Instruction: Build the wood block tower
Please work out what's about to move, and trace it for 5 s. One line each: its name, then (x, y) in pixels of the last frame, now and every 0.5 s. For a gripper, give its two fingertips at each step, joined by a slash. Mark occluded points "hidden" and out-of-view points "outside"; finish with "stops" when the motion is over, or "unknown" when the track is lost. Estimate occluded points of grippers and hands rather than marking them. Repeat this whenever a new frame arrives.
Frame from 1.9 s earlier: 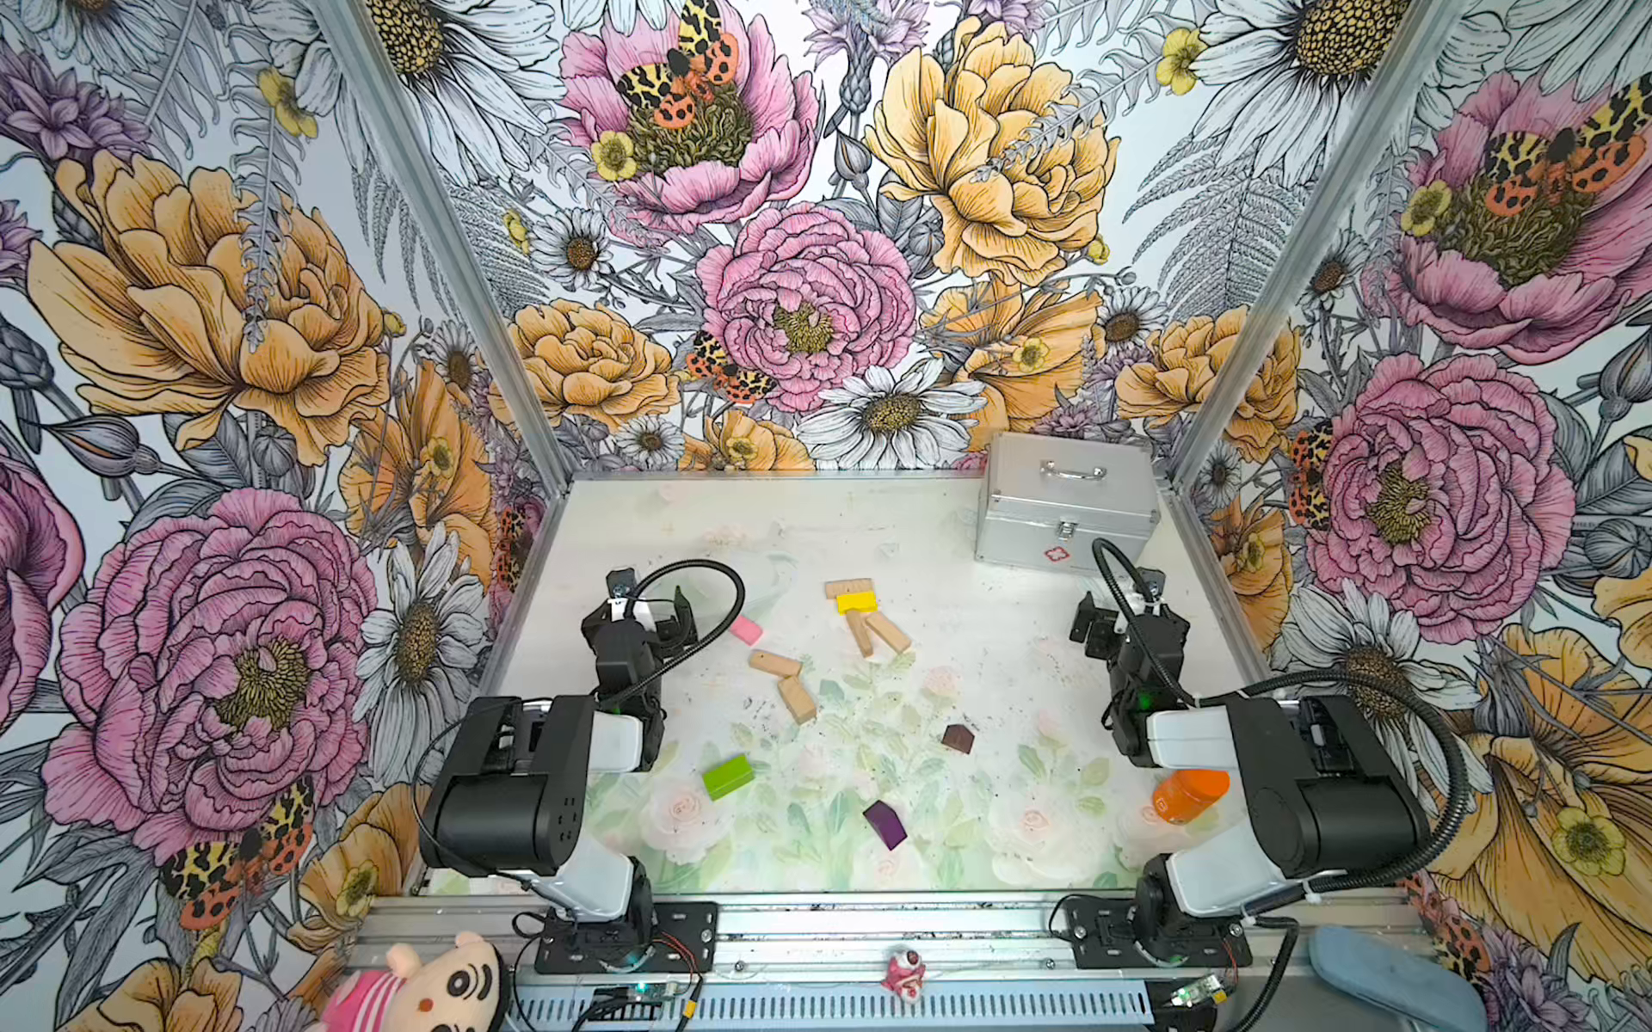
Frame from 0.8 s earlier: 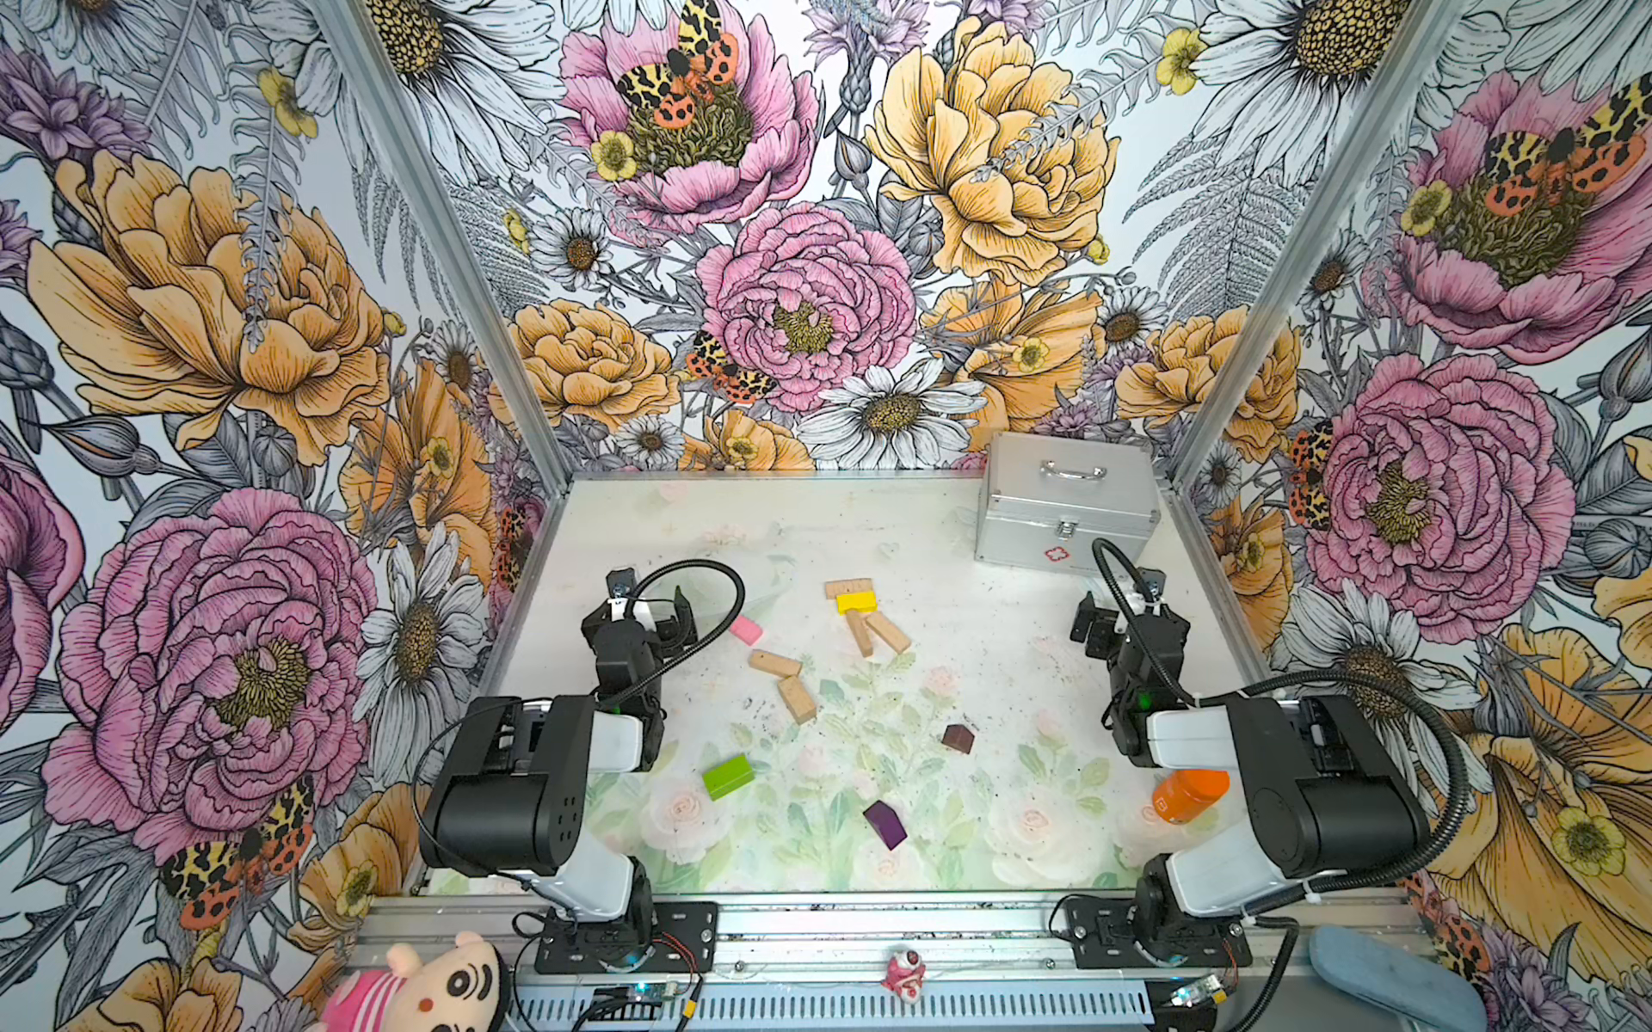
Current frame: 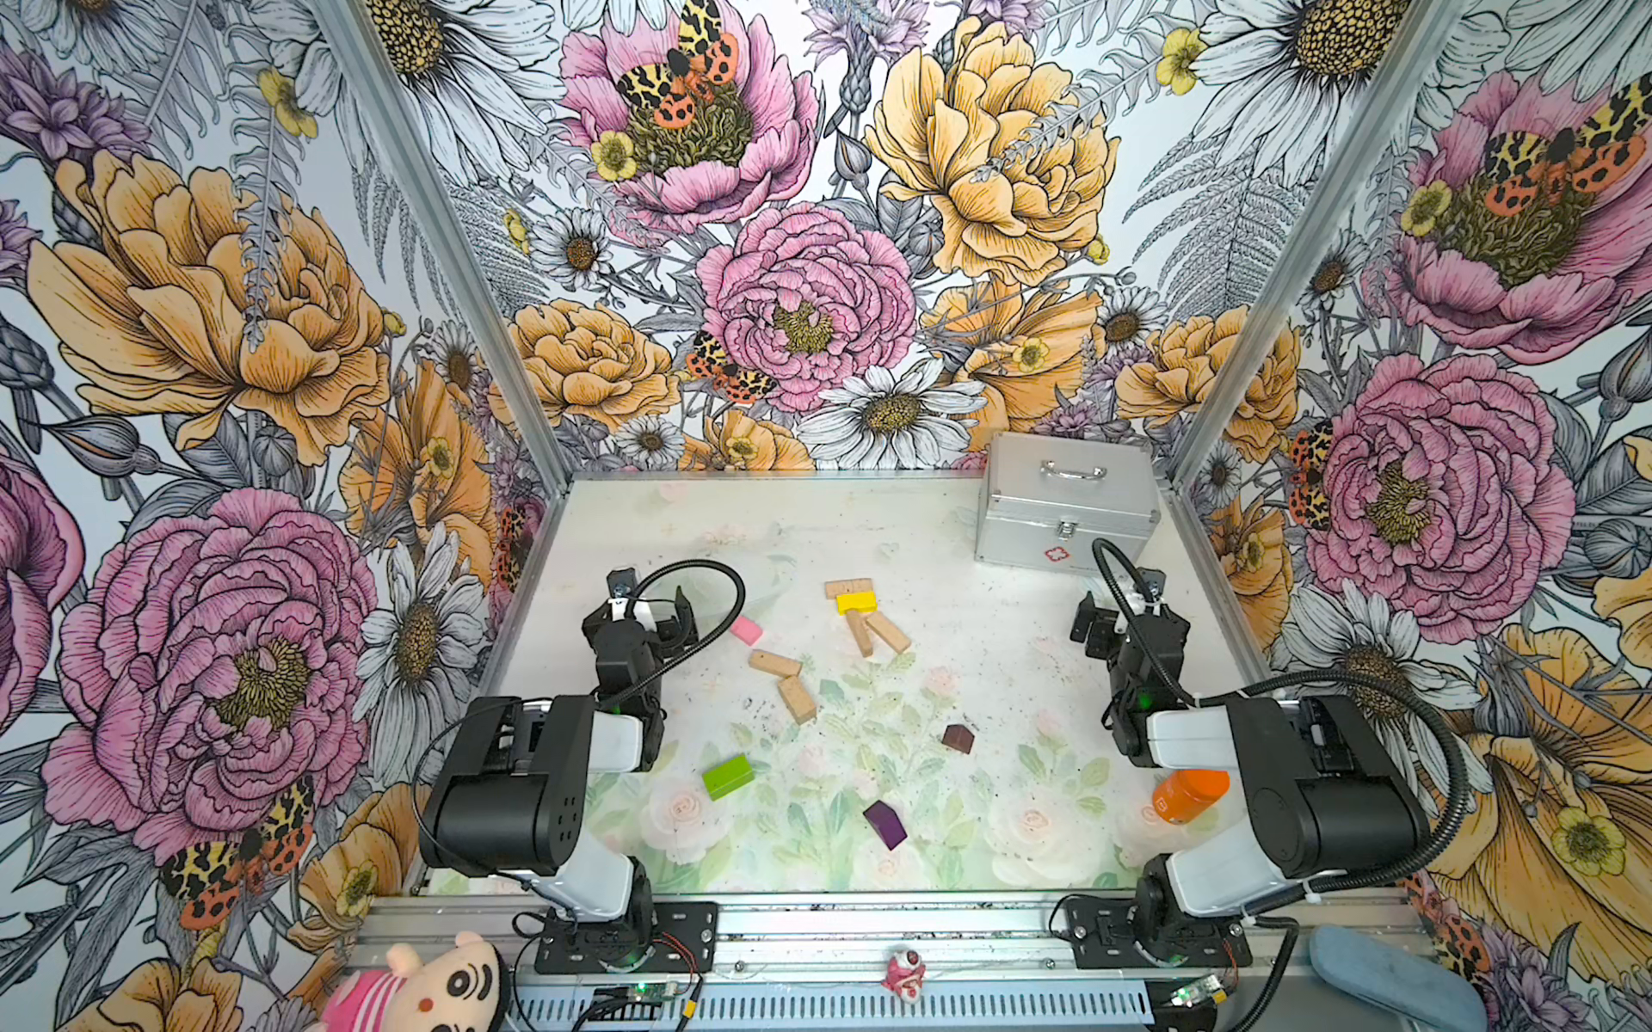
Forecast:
robot's left gripper: (615, 600)/(681, 591) (620, 600)/(683, 592) (625, 573)/(693, 568) (644, 574)/(714, 573) (622, 586)/(691, 579) (684, 587)/(754, 587) (694, 640)/(760, 634) (714, 657)/(779, 655) stops
robot's right gripper: (1090, 596)/(1158, 609) (1089, 596)/(1157, 609) (1088, 596)/(1155, 609) (1065, 540)/(1132, 545) (1041, 549)/(1109, 551) (918, 569)/(963, 554) (894, 618)/(928, 605) (886, 637)/(914, 626) (882, 641)/(905, 633) (892, 637)/(907, 633) (921, 657)/(936, 654)

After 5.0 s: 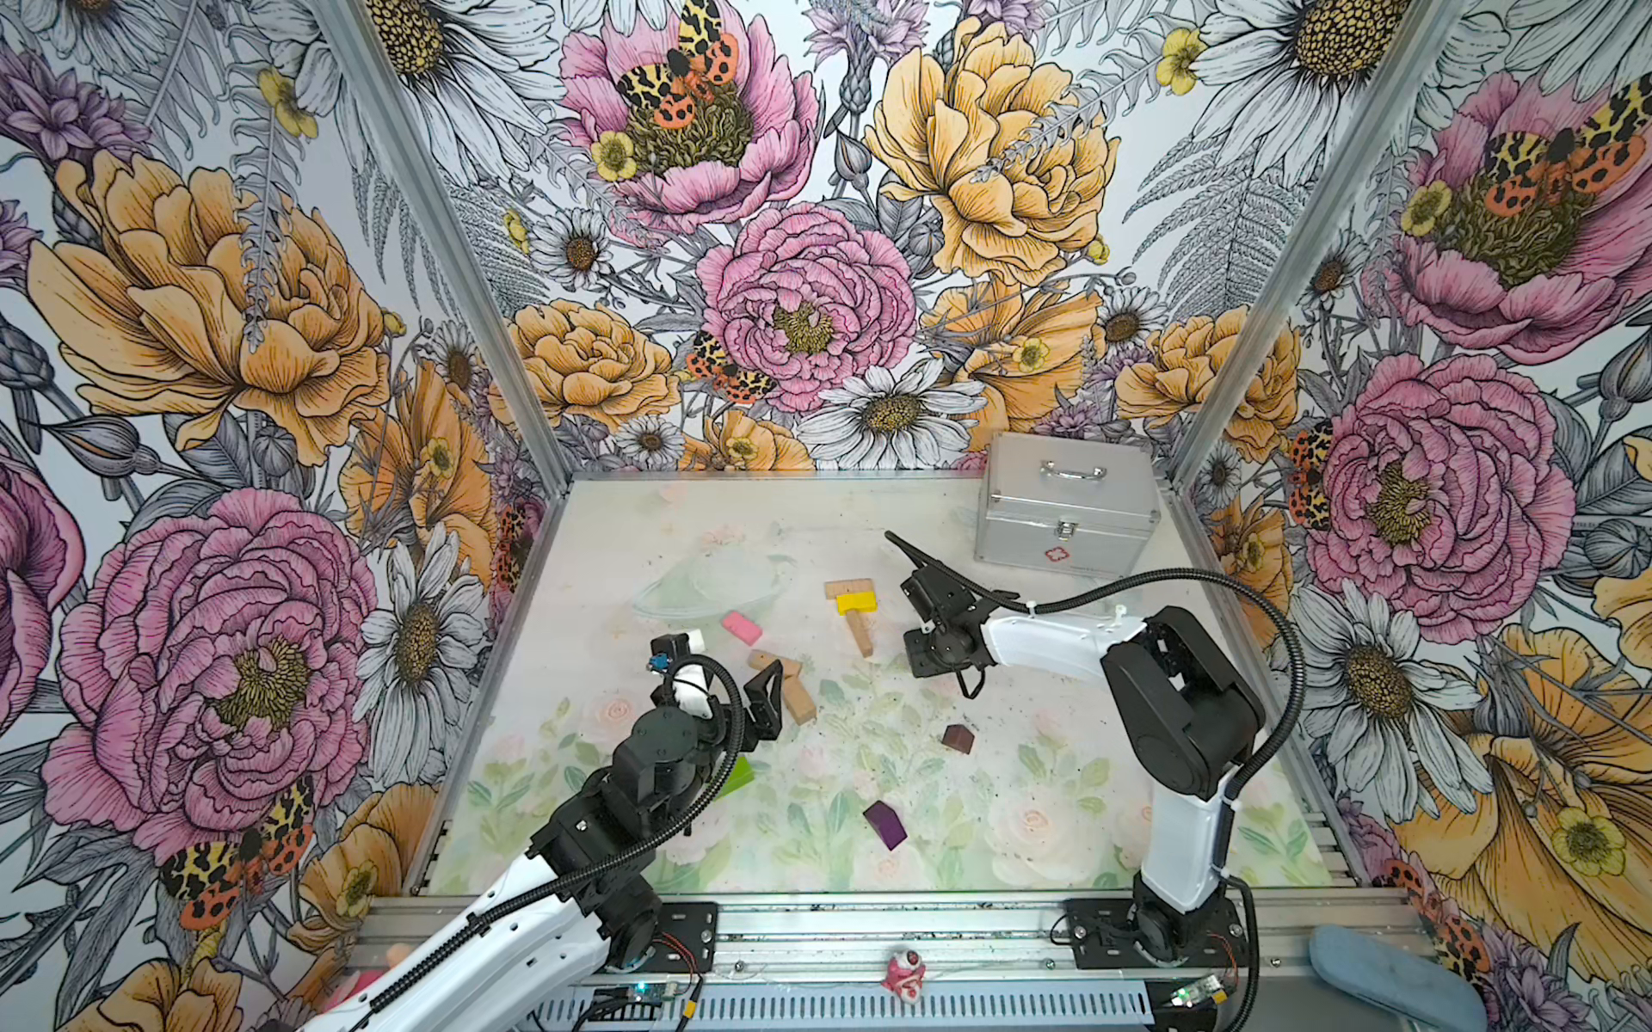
robot's left gripper: (714, 667)/(779, 666) (761, 689)/(827, 697) (804, 682)/(872, 699) (795, 676)/(863, 695) (752, 696)/(819, 710) (730, 711)/(796, 718) (727, 710)/(794, 717) (734, 706)/(802, 711) (748, 701)/(815, 707) (769, 696)/(836, 705) (766, 690)/(833, 697)
robot's right gripper: (921, 657)/(936, 654) (956, 660)/(971, 658) (955, 663)/(981, 660) (930, 640)/(962, 636) (872, 635)/(902, 629) (851, 642)/(878, 636) (851, 637)/(869, 632) (864, 633)/(872, 631) (912, 657)/(920, 656) (949, 658)/(958, 657) (929, 659)/(937, 656)

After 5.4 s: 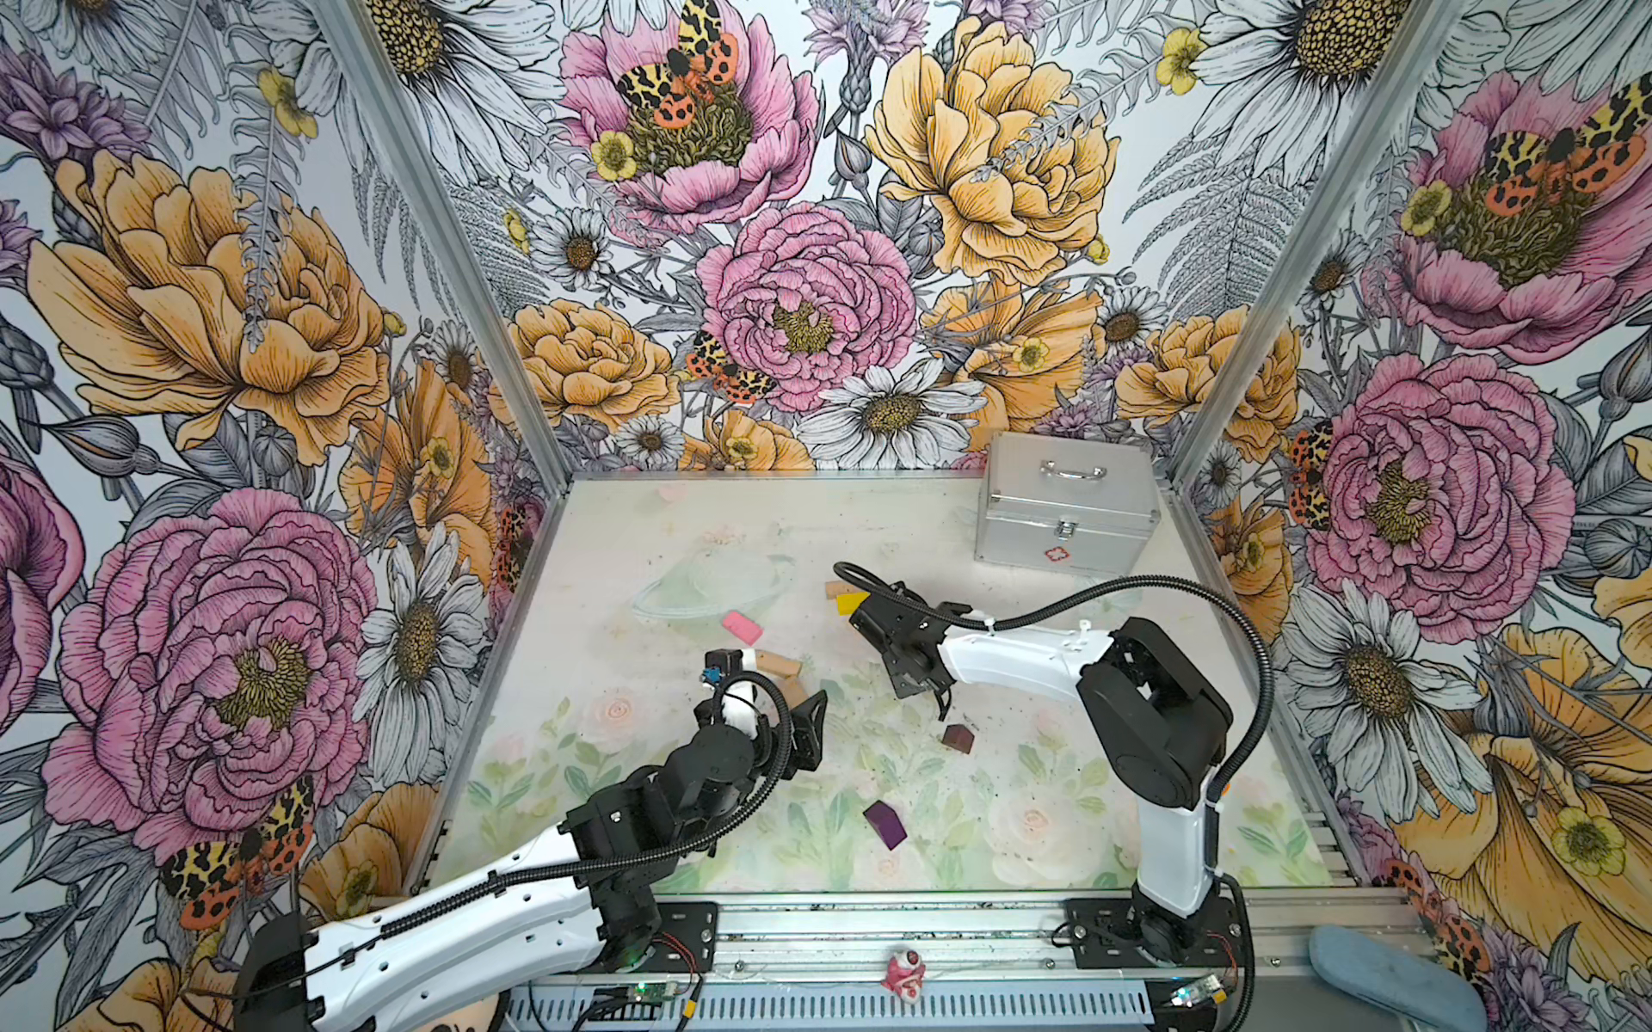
robot's right gripper: (920, 667)/(938, 660) (908, 667)/(923, 661) (898, 668)/(927, 658) (908, 655)/(931, 649) (918, 661)/(956, 652) (930, 660)/(992, 652) (916, 664)/(976, 659) (926, 662)/(970, 658) (931, 659)/(962, 656) (928, 675)/(972, 671) (931, 612)/(947, 610)

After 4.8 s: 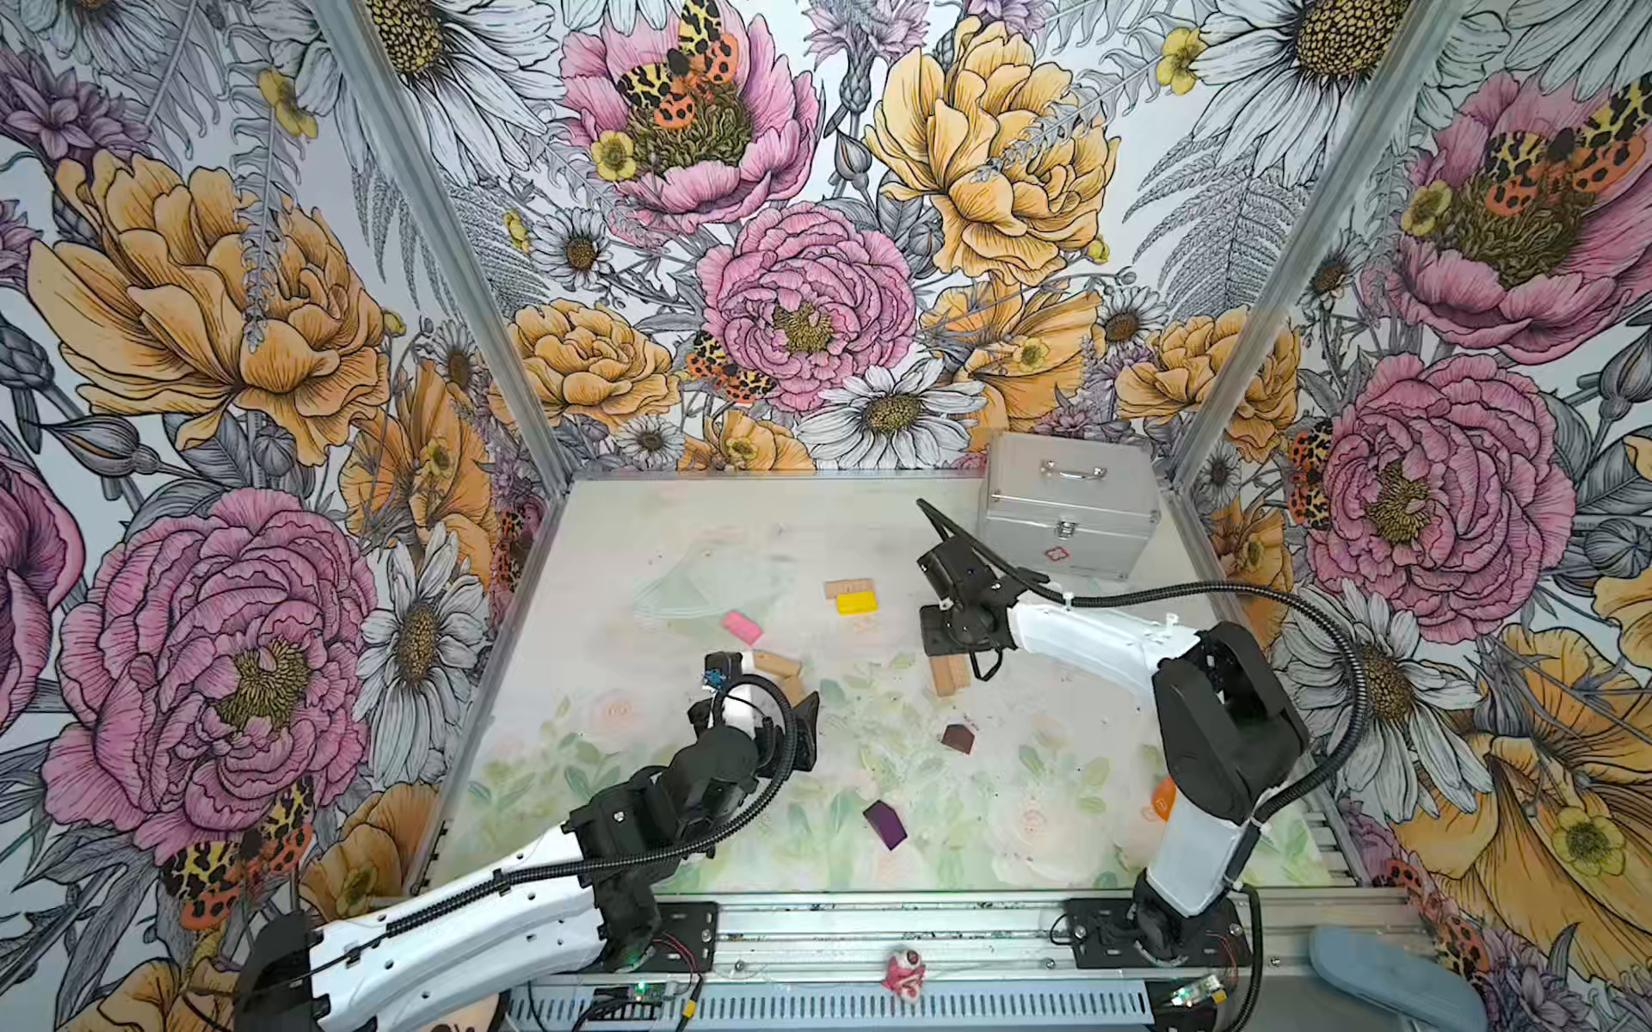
robot's right gripper: (931, 637)/(958, 635) (941, 618)/(951, 618) (943, 623)/(949, 623) (947, 632)/(952, 632) (948, 633)/(952, 633) (949, 636)/(954, 636) (938, 635)/(972, 633) (933, 614)/(995, 612) (924, 658)/(983, 653) (930, 674)/(971, 670) (934, 669)/(964, 666)

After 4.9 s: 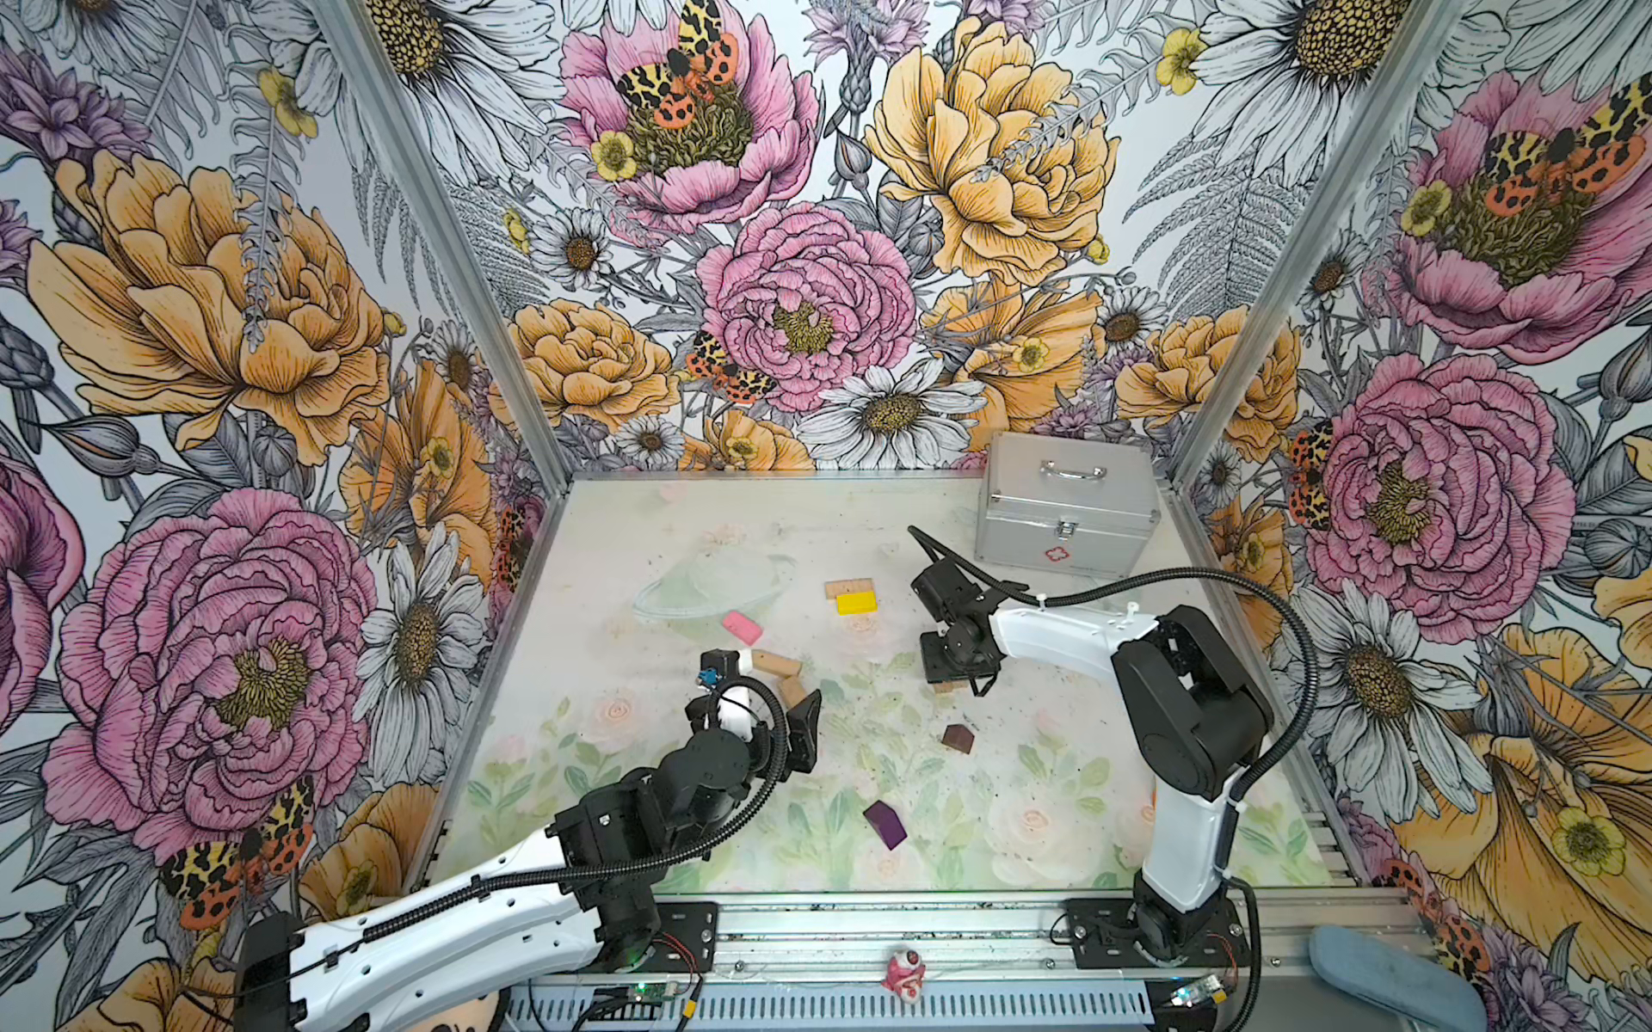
robot's left gripper: (749, 686)/(818, 696) (744, 685)/(814, 693) (742, 682)/(813, 689) (768, 668)/(839, 677) (797, 678)/(868, 691) (783, 677)/(854, 686) (741, 681)/(811, 681) (728, 683)/(796, 681) (714, 687)/(781, 685) stops
robot's right gripper: (933, 670)/(963, 667) (948, 658)/(978, 656) (946, 653)/(990, 650) (947, 624)/(994, 623) (928, 628)/(974, 623) (880, 619)/(934, 610) (849, 608)/(907, 600) (832, 601)/(887, 595) stops

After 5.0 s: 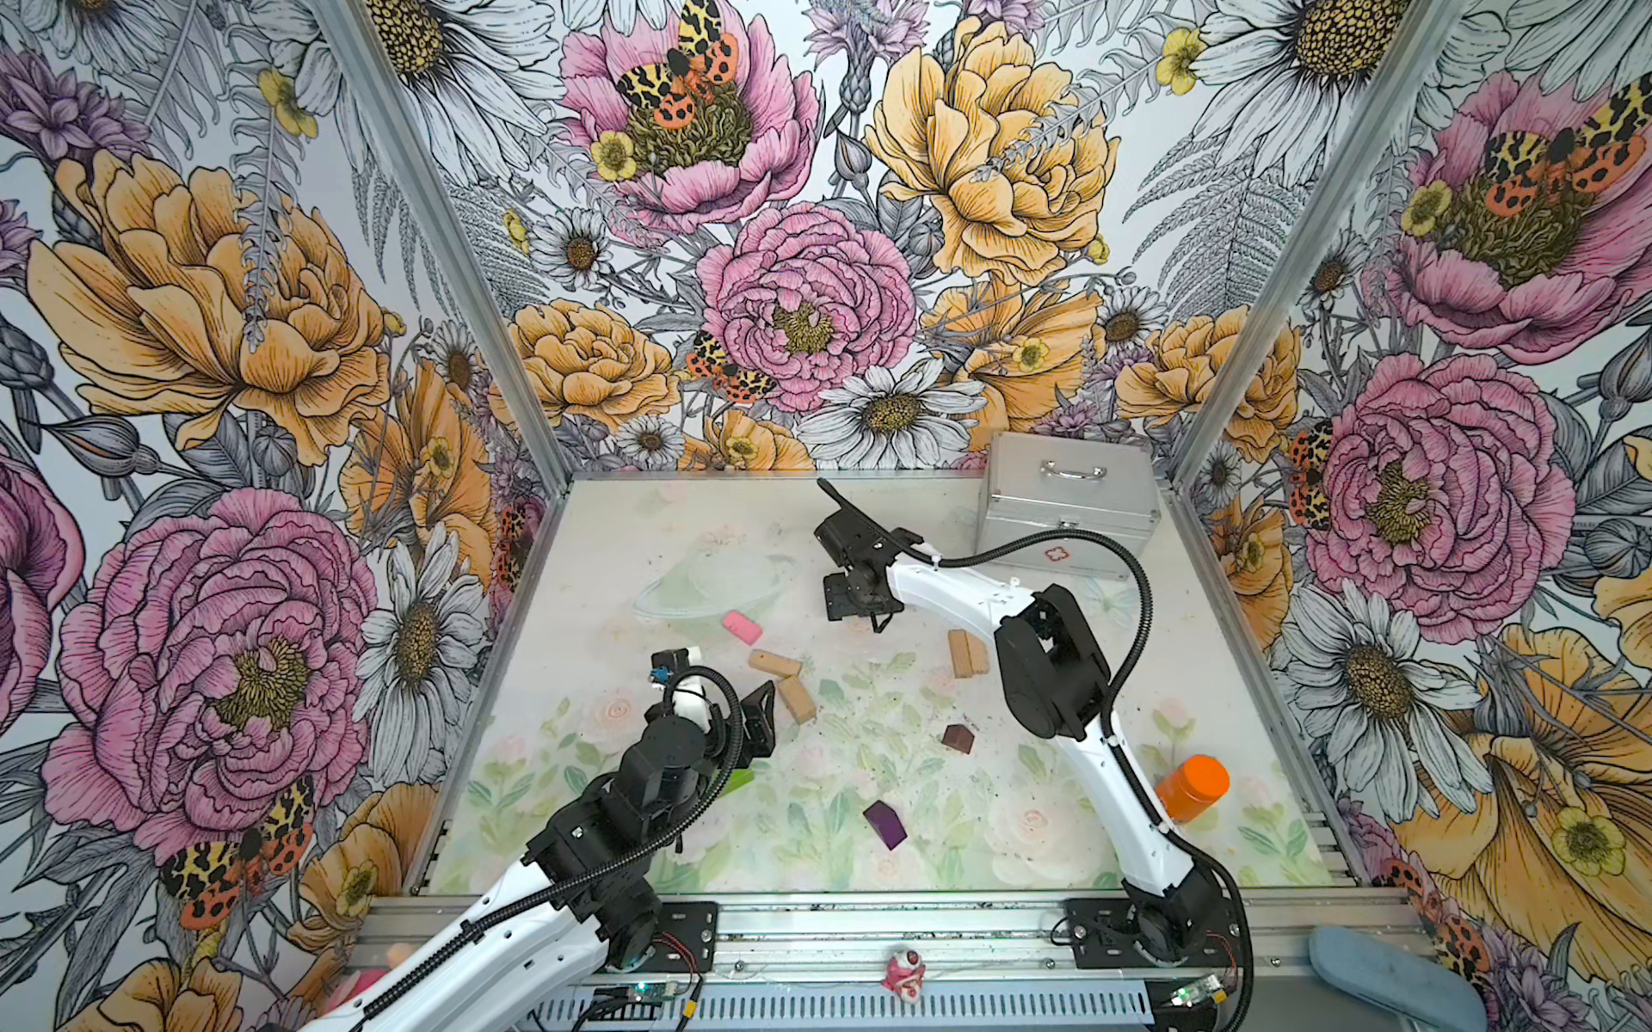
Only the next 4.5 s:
robot's left gripper: (705, 690)/(772, 687) (706, 691)/(772, 688) (717, 694)/(781, 690) (778, 713)/(842, 723) (874, 702)/(940, 736) (874, 693)/(940, 728) (831, 690)/(897, 718) (819, 690)/(885, 714) stops
robot's right gripper: (839, 604)/(880, 600) (842, 604)/(877, 600) (873, 598)/(909, 593) (942, 637)/(980, 634) (956, 632)/(994, 631) (954, 628)/(991, 628) (950, 636)/(987, 636) stops

